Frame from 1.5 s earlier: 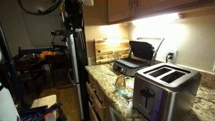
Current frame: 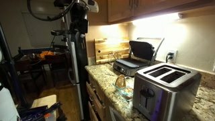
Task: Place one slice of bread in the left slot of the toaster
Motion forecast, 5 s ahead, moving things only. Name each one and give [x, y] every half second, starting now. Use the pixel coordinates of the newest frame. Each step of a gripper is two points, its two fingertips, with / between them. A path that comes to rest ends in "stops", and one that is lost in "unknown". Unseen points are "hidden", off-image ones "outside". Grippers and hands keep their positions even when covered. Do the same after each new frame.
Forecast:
gripper: [81, 42]/[73, 42] [88, 47]/[80, 47] [97, 51]/[88, 51] [103, 54]/[94, 53] [110, 58]/[101, 57] [117, 62]/[108, 61] [122, 67]/[113, 65] [125, 71]/[115, 68] [126, 75]/[117, 73] [127, 77]/[118, 74] [126, 78]/[118, 75]

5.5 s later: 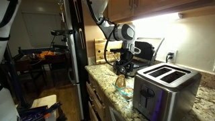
slice of bread: [121, 82] [121, 82] [121, 82] [121, 79] [122, 76] [122, 71] [122, 64] [121, 56] [125, 51] [135, 52] [140, 53]
gripper: [126, 78]/[118, 75] [126, 79]/[117, 76] [125, 80]/[118, 78] [123, 80]/[120, 79] [122, 79]/[121, 78] [122, 68]/[121, 67] [119, 61]/[117, 61] [118, 52]/[116, 52] [124, 47]/[122, 47] [133, 48]/[132, 48] [139, 48]/[137, 48]

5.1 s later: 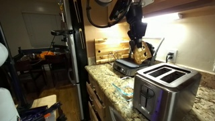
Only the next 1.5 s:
slice of bread: [142, 53] [145, 52] [148, 54] [151, 56]
gripper: [140, 48]/[138, 48] [143, 47]/[141, 47] [147, 49]/[145, 49] [152, 53]/[149, 53]

